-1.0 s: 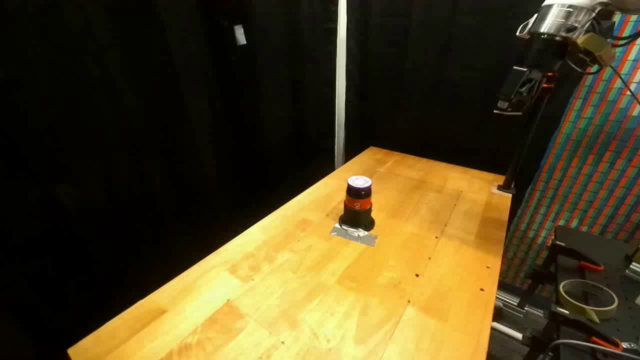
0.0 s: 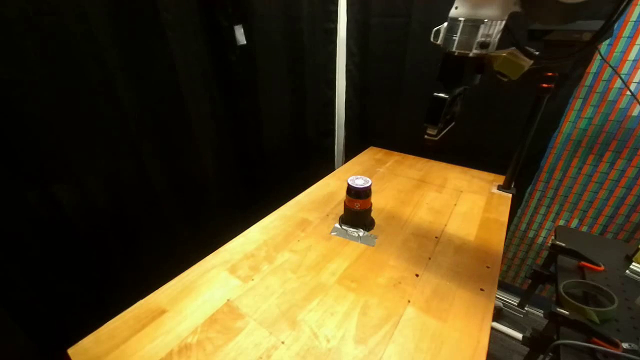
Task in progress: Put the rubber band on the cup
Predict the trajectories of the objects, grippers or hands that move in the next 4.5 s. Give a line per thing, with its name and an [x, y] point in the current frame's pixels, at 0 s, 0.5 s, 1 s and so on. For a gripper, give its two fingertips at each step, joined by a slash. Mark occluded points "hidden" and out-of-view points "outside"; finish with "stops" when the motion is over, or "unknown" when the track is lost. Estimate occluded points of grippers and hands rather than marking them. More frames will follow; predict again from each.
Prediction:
white rubber band: [439, 131] [382, 151] [356, 166] [351, 180] [355, 187] [359, 188] stops
gripper: [444, 129]/[430, 142] [380, 149]/[363, 162] [364, 161]/[347, 173] [359, 179]/[342, 190] [362, 188]/[346, 198] [370, 186]/[354, 196] [383, 194]/[369, 203] [385, 201]/[377, 206] [378, 200]/[378, 200] [376, 192]/[375, 193]

